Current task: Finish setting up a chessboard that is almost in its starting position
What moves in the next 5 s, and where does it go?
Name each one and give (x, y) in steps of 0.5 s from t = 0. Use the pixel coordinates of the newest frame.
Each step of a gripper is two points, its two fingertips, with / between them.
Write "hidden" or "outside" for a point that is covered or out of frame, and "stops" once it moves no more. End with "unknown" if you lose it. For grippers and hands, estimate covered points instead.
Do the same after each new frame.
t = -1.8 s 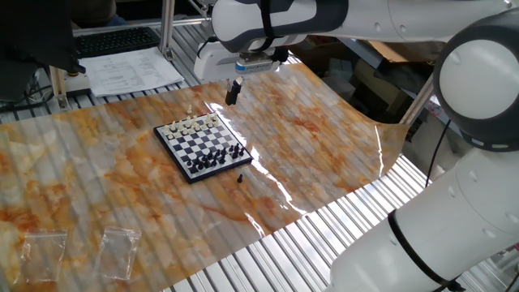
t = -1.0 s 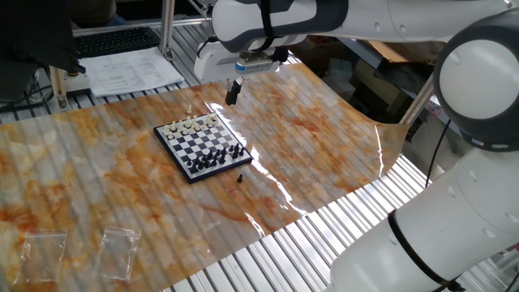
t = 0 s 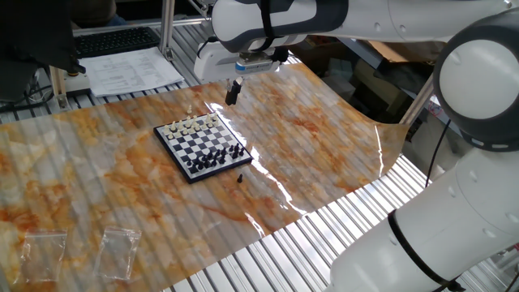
gripper: (230, 103)/(230, 103) (230, 103)/(230, 103) (230, 103)/(230, 103) (229, 105)/(229, 105) (227, 112)/(227, 112) stops

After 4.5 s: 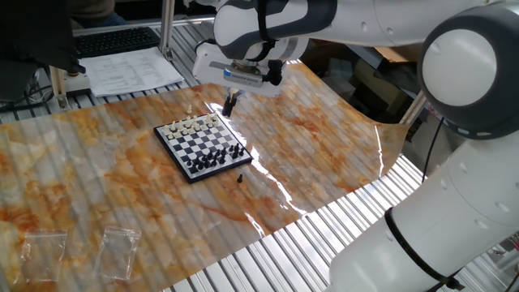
gripper: (226, 114)/(226, 114) (226, 114)/(226, 114) (228, 118)/(227, 118) (234, 132)/(234, 132) (241, 141)/(241, 141) (242, 149)/(242, 149) (241, 157)/(241, 157) (242, 163)/(242, 163) (243, 168)/(243, 168) (242, 171)/(242, 171) (242, 174)/(242, 174)

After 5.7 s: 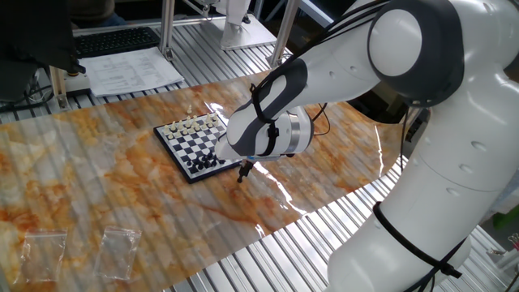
gripper: (242, 175)/(242, 175) (242, 175)/(242, 175) (242, 175)/(242, 175) (242, 175)/(242, 175) (242, 175)/(242, 175) (255, 175)/(228, 177) stops

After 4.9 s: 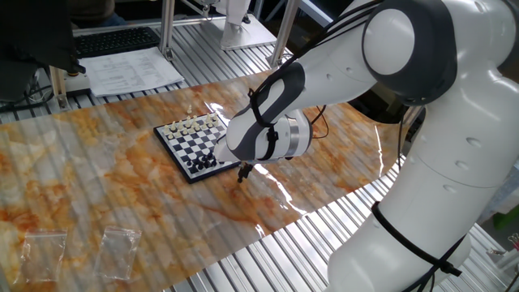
black chess piece: (240, 178) (240, 178) (241, 175) (242, 171) (241, 164) (236, 152) (235, 149) (233, 150) (230, 151) stops
gripper: (255, 175)/(228, 177) (242, 176)/(242, 176) (243, 175)/(243, 175) (243, 169)/(243, 169) (241, 162)/(241, 162) (238, 155)/(238, 155) (235, 151)/(235, 151) (233, 150)/(233, 150) stops

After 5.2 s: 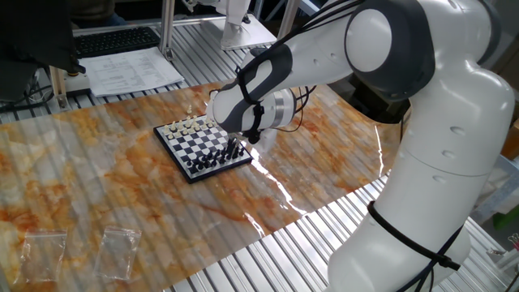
gripper: (229, 153)/(229, 153) (229, 153)/(229, 153) (229, 153)/(229, 153) (230, 153)/(230, 153) (229, 153)/(229, 153) (229, 153)/(229, 153) (229, 153)/(229, 153) (229, 153)/(229, 153) (241, 160)/(219, 144) (244, 154)/(219, 139) (245, 151)/(219, 139)

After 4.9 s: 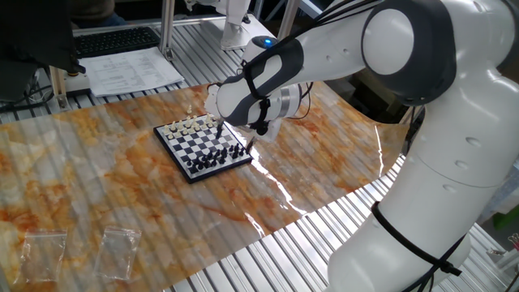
gripper: (245, 151)/(219, 138) (246, 149)/(219, 138) (247, 146)/(219, 137) (247, 137)/(219, 132) (247, 129)/(219, 126) (247, 128)/(219, 127) (247, 128)/(219, 127) (246, 129)/(218, 127) (246, 129)/(218, 128) (246, 129)/(218, 127) (241, 123)/(213, 120)

